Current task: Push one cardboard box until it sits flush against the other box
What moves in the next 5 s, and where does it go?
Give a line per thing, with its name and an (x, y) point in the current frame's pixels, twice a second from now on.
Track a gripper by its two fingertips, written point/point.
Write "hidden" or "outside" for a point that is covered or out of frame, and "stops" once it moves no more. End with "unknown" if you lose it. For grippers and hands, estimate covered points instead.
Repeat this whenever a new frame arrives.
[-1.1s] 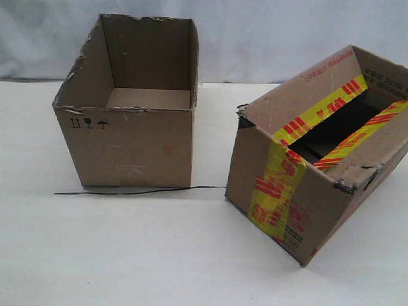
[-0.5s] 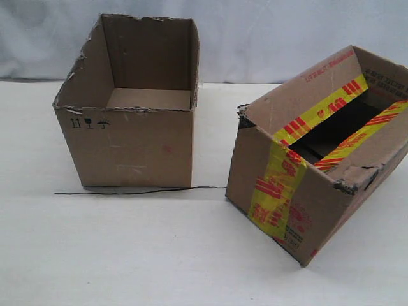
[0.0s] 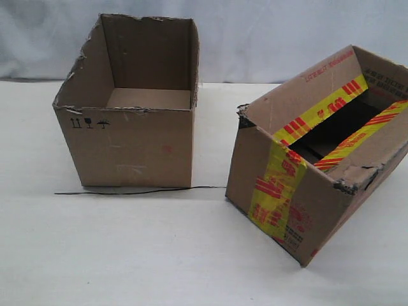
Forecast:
yellow-taped cardboard box: (321, 152) (319, 151) (303, 130) (296, 119) (285, 116) (258, 109) (250, 103) (253, 103) stops
robot's right gripper: outside outside (373, 141)/(373, 141) outside (384, 102)/(384, 102) (337, 81)/(337, 81) (308, 72)/(308, 72) (343, 58)/(343, 58) outside outside outside

